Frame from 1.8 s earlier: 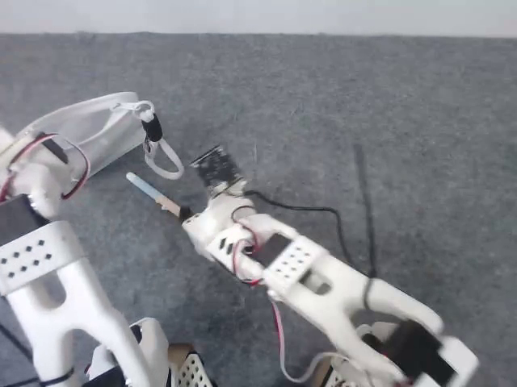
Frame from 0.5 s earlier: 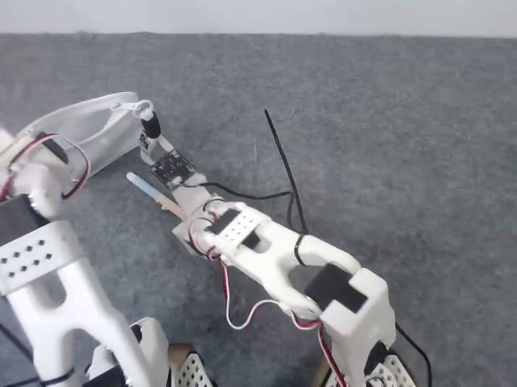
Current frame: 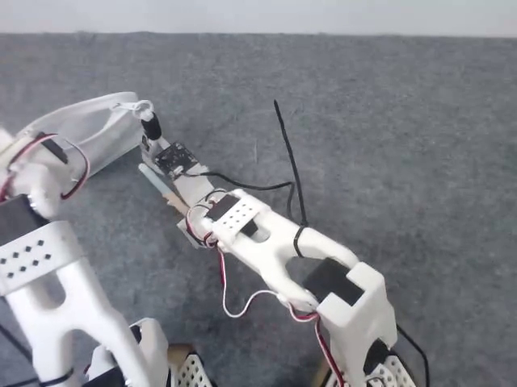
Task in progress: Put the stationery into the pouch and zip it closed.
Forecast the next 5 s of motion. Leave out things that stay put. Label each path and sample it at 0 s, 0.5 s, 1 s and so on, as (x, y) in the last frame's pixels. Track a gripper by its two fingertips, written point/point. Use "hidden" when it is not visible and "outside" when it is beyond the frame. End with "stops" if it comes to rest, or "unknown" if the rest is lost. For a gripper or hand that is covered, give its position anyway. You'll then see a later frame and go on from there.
translucent mesh zipper pouch: (81, 143) (81, 143) (81, 143) (82, 143) (83, 142) (84, 142) (89, 140) (121, 131) (150, 132) (164, 140) (166, 144)
pink and blue highlighter: (171, 198) (230, 193) (255, 216) (253, 220) (251, 223) (249, 227) (250, 231) (246, 230) (223, 188) (229, 180) (239, 167)
green glue stick: hidden hidden hidden hidden hidden hidden hidden (125, 131) (143, 128) (155, 134) (160, 138)
beige highlighter: hidden hidden hidden hidden hidden hidden hidden hidden (165, 131) (182, 138) (184, 143)
left gripper: (58, 153)/(63, 158) (58, 153)/(63, 158) (58, 153)/(63, 158) (60, 153)/(64, 157) (61, 152)/(66, 157) (62, 152)/(67, 156) (69, 149)/(74, 154) (100, 143)/(105, 148) (130, 146)/(135, 151) (144, 155)/(148, 160) (143, 157)/(147, 162)
right gripper: (184, 217)/(194, 209) (238, 206)/(246, 198) (250, 219)/(263, 206) (242, 217)/(253, 206) (233, 215)/(244, 205) (224, 214)/(234, 205) (224, 212)/(233, 205) (220, 198)/(229, 192) (211, 174)/(227, 168) (221, 161)/(239, 155) (237, 156)/(259, 149)

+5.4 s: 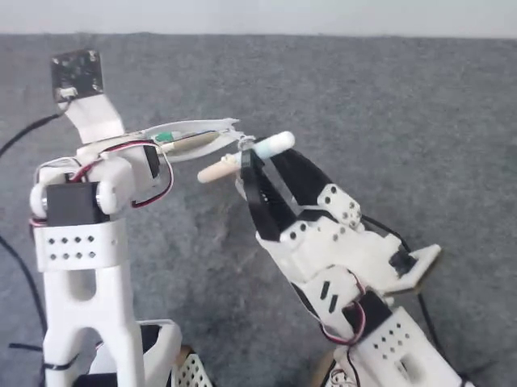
translucent mesh zipper pouch: (166, 144) (166, 144) (166, 144) (166, 145) (166, 147) (166, 148) (161, 146) (144, 142) stops
pink and blue highlighter: (246, 157) (234, 134) (241, 116) (222, 125) (200, 140) (187, 152) (174, 146) (159, 147) stops
green glue stick: (160, 138) (160, 138) (160, 138) (160, 138) (161, 138) (162, 139) (158, 139) (149, 137) stops
left gripper: (143, 157)/(147, 162) (143, 157)/(147, 162) (143, 157)/(147, 162) (143, 157)/(147, 162) (143, 157)/(147, 162) (143, 157)/(147, 162) (137, 157)/(141, 162) (120, 153)/(124, 158) stops
right gripper: (247, 149)/(271, 143) (233, 124)/(253, 120) (241, 105)/(259, 102) (221, 115)/(239, 112) (196, 137)/(220, 125) (182, 160)/(213, 133) (223, 127)/(229, 123) (242, 131)/(249, 127) (230, 136)/(240, 128) (218, 142)/(232, 129) (205, 148)/(224, 130)

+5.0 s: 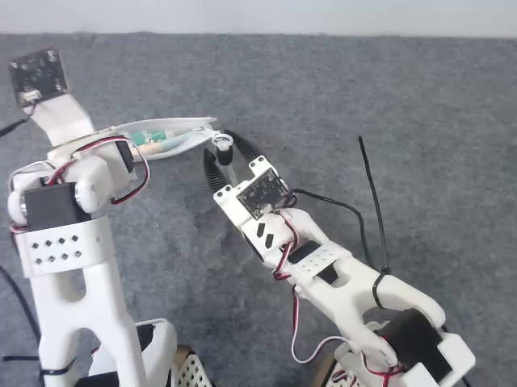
translucent mesh zipper pouch: (143, 142) (143, 142) (143, 142) (143, 142) (143, 142) (143, 142) (143, 143) (150, 143) (170, 143) (190, 142) (216, 159)
left gripper: (120, 153)/(124, 158) (120, 153)/(124, 158) (120, 153)/(124, 158) (120, 153)/(124, 158) (120, 153)/(124, 158) (120, 153)/(124, 158) (119, 153)/(123, 158) (131, 154)/(135, 158) (161, 155)/(166, 157) (191, 155)/(197, 156) (191, 156)/(216, 159)
right gripper: (205, 148)/(224, 130) (206, 149)/(225, 131) (207, 151)/(226, 133) (208, 153)/(228, 134) (211, 155)/(230, 137) (210, 157)/(231, 139) (210, 158)/(229, 143) (206, 170)/(222, 159) (200, 198)/(214, 187) (194, 227)/(205, 214) (190, 244)/(200, 231)

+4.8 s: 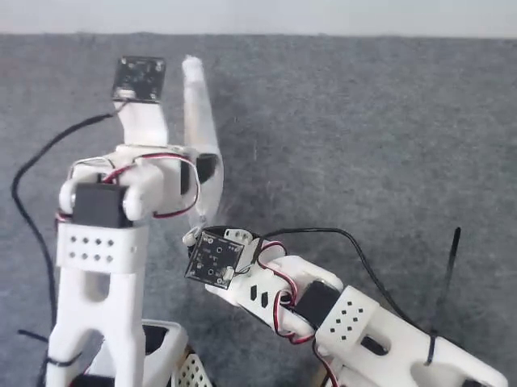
translucent mesh zipper pouch: (202, 142) (236, 185) (238, 165) (271, 137) (275, 143) (279, 150) (279, 159) (279, 163) (277, 160) (271, 153) (267, 150)
pink and blue highlighter: hidden (259, 193) (262, 171) (285, 143) hidden hidden hidden hidden hidden hidden hidden
left gripper: (209, 156)/(216, 156) (165, 156)/(216, 164) (145, 155)/(195, 156) (141, 152)/(193, 150) (158, 161)/(212, 169) (174, 171)/(231, 188) (200, 172)/(255, 197) (216, 168)/(267, 195) (238, 167)/(265, 184) (247, 167)/(260, 175) (247, 166)/(258, 172)
right gripper: (190, 244)/(200, 231) (190, 244)/(200, 231) (200, 203)/(217, 188) (227, 164)/(250, 151) (242, 162)/(267, 151) (257, 159)/(284, 151) (262, 169)/(288, 159) (264, 176)/(289, 165) (264, 177)/(289, 166) (263, 174)/(288, 161) (271, 158)/(294, 145)

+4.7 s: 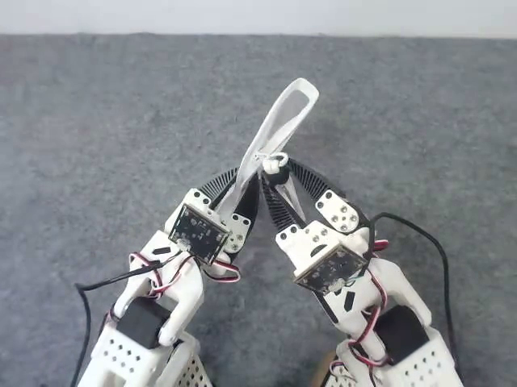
translucent mesh zipper pouch: (267, 149) (267, 150) (267, 148) (267, 146) (266, 145) (262, 143) (245, 141) (227, 139) (217, 140) (236, 157) (255, 174)
left gripper: (246, 167)/(258, 172) (248, 165)/(258, 172) (248, 164)/(258, 172) (248, 164)/(258, 172) (248, 164)/(258, 172) (244, 163)/(254, 170) (222, 159)/(234, 164) (200, 154)/(214, 158) (182, 151)/(201, 154) (179, 153)/(217, 158) (175, 154)/(233, 162)
right gripper: (262, 171)/(287, 158) (278, 149)/(300, 137) (292, 127)/(312, 114) (304, 107)/(323, 94) (308, 95)/(328, 81) (311, 84)/(332, 68) (310, 95)/(343, 78) (308, 106)/(354, 89) (307, 115)/(364, 97) (311, 113)/(367, 97) (316, 111)/(369, 97)

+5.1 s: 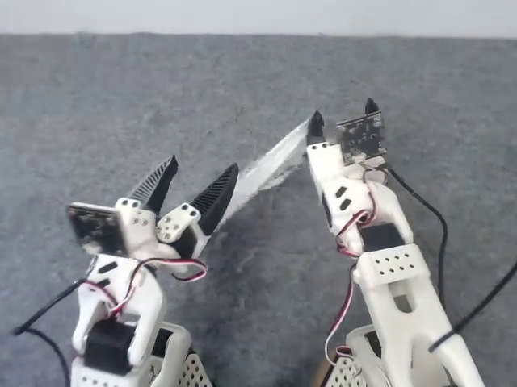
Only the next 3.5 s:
translucent mesh zipper pouch: (258, 177) (266, 196) (274, 215) (279, 226) stops
left gripper: (174, 155)/(237, 163) (171, 150)/(212, 154) (168, 144)/(188, 146) (167, 142)/(174, 142) (169, 143)/(177, 143) (171, 147)/(179, 147) (179, 171)/(185, 170) (169, 203)/(174, 202)
right gripper: (317, 110)/(370, 98) (321, 111)/(356, 103) (325, 112)/(341, 109) (334, 120)/(340, 120) (353, 140)/(359, 139) (374, 162)/(380, 161) (370, 192)/(376, 192) (365, 231)/(372, 230)

